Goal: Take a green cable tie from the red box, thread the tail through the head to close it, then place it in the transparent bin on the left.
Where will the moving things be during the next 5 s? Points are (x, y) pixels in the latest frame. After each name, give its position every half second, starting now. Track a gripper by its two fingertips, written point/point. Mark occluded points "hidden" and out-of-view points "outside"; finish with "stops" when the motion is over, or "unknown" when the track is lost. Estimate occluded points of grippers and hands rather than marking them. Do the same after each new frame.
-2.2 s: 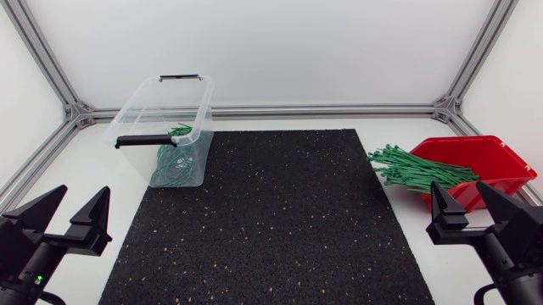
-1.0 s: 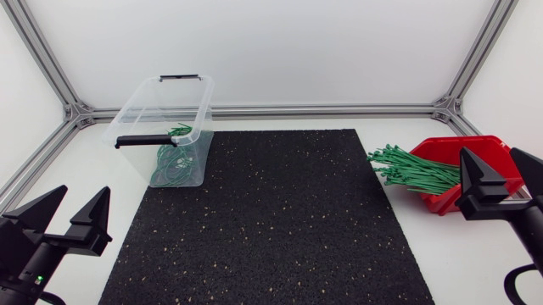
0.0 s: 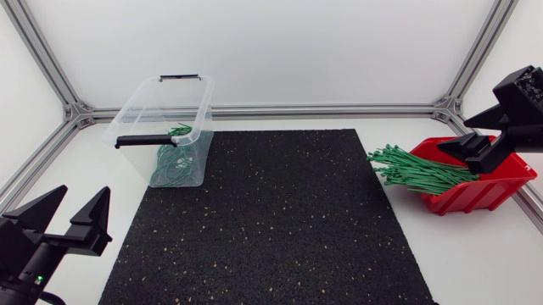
green cable tie: (451, 188) (451, 188) (451, 188) (451, 188) (451, 188) (452, 189) (460, 172) (452, 179) (444, 189) stops
robot's right gripper: (432, 148)/(462, 124) (433, 191)/(440, 159) (422, 205)/(421, 184) (412, 203)/(411, 191) (412, 197)/(411, 189) (413, 197)/(413, 195) (426, 168)/(426, 168) (408, 158)/(408, 158) (412, 186)/(413, 164) (409, 210)/(407, 190) (400, 205)/(398, 189)

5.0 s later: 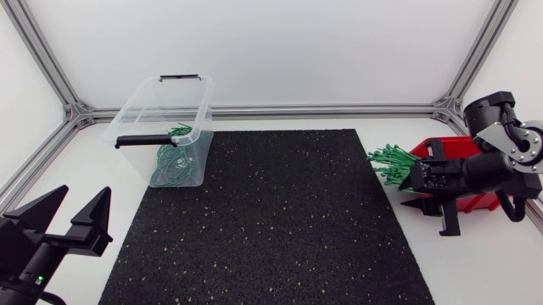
green cable tie: (443, 188) (443, 188) (448, 190) (455, 180) (462, 128) (389, 133) (316, 138) (243, 142) (213, 164) (240, 201) (266, 236)
robot's right gripper: (400, 205)/(398, 189) (397, 201)/(396, 195) (409, 199)/(409, 198) (419, 172)/(419, 172) (433, 81)/(433, 81) (381, 27)/(381, 27) (274, 60)/(274, 60) (233, 85)/(233, 85) (208, 104)/(208, 104) (256, 156)/(256, 156) (297, 194)/(297, 194)

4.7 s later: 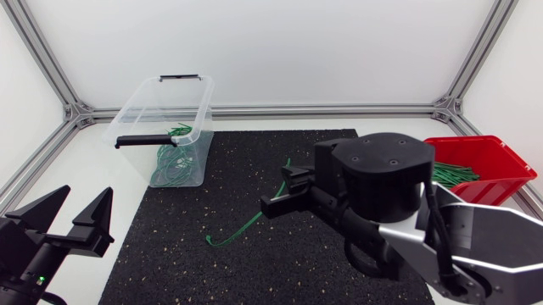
green cable tie: (256, 217) (273, 248) (276, 262) (274, 264) (274, 264) (274, 264) (274, 264) (274, 264) (277, 269) (279, 267) (288, 258)
robot's right gripper: (282, 171)/(282, 171) (305, 198)/(306, 197) (317, 207)/(330, 203) (323, 220)/(343, 206) (293, 250)/(300, 223) (270, 281)/(268, 247) (259, 297)/(252, 268) (253, 301)/(247, 282) (251, 298)/(248, 291) (245, 286)/(245, 286) (252, 273)/(252, 273)

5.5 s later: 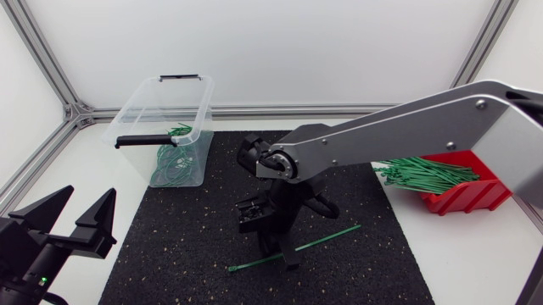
green cable tie: (296, 249) (296, 249) (296, 249) (297, 246) (300, 240) (302, 234) (302, 227) (302, 219) (300, 218) (295, 228) (292, 234)
robot's left gripper: (75, 187)/(120, 191) (75, 187)/(120, 191) (75, 188)/(119, 191) (75, 188)/(120, 191) (76, 187)/(120, 191) (96, 187)/(134, 193) (126, 165)/(153, 176) (151, 157)/(170, 191) (180, 165)/(191, 210) (201, 183)/(202, 225) (208, 193)/(207, 224)
robot's right gripper: (262, 261)/(260, 252) (248, 280)/(243, 265) (246, 278)/(242, 265) (240, 273)/(239, 269) (243, 258)/(243, 257) (246, 237)/(246, 237) (250, 202)/(250, 201) (240, 191)/(240, 191) (231, 194)/(231, 194) (222, 211)/(222, 210) (217, 219)/(217, 218)

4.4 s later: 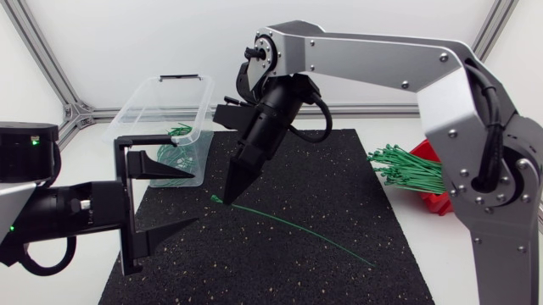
green cable tie: (296, 226) (292, 233) (289, 238) (290, 239) (291, 241) (281, 224) (278, 206) (285, 186) (292, 166) (297, 163) (300, 170)
robot's left gripper: (196, 179)/(200, 222) (207, 192)/(206, 224) (213, 202)/(211, 223) (212, 214)/(212, 221) (211, 220)/(211, 222) (207, 228)/(207, 229) (211, 215)/(211, 216) (224, 179)/(224, 180) (226, 164)/(226, 165) (219, 168)/(219, 169) (215, 164)/(215, 166)
robot's right gripper: (223, 207)/(223, 207) (217, 218)/(217, 217) (214, 221)/(214, 221) (214, 223)/(214, 223) (215, 225)/(215, 225) (221, 224)/(223, 218) (240, 197)/(244, 181) (252, 162)/(256, 138) (243, 171)/(245, 148) (239, 179)/(240, 163) (236, 171)/(236, 170)

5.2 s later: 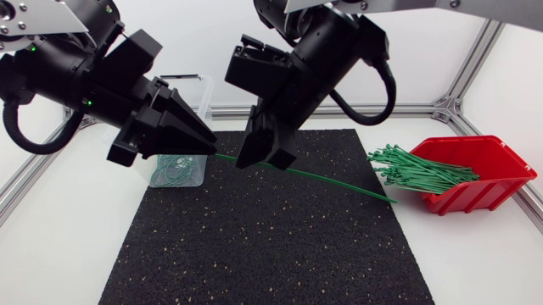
green cable tie: (301, 173) (304, 154) (288, 136) (282, 124) (274, 136) (267, 144) (264, 145) (260, 147) (258, 149) (253, 150) (249, 148)
robot's left gripper: (216, 140)/(215, 154) (222, 99)/(226, 113) (216, 62)/(217, 58) (228, 74)/(227, 65) (233, 78)/(233, 68) (235, 77)/(235, 72) (235, 75)/(235, 71) (234, 70)/(234, 66) (237, 72)/(237, 69) (237, 72)/(237, 72) (240, 73)/(240, 73)
robot's right gripper: (236, 169)/(236, 168) (246, 130)/(246, 130) (234, 95)/(234, 95) (234, 70)/(234, 70) (226, 84)/(226, 84) (225, 94)/(225, 94) (227, 94)/(227, 94) (226, 85)/(226, 85) (226, 84)/(226, 84) (221, 87)/(221, 87) (211, 101)/(218, 105)

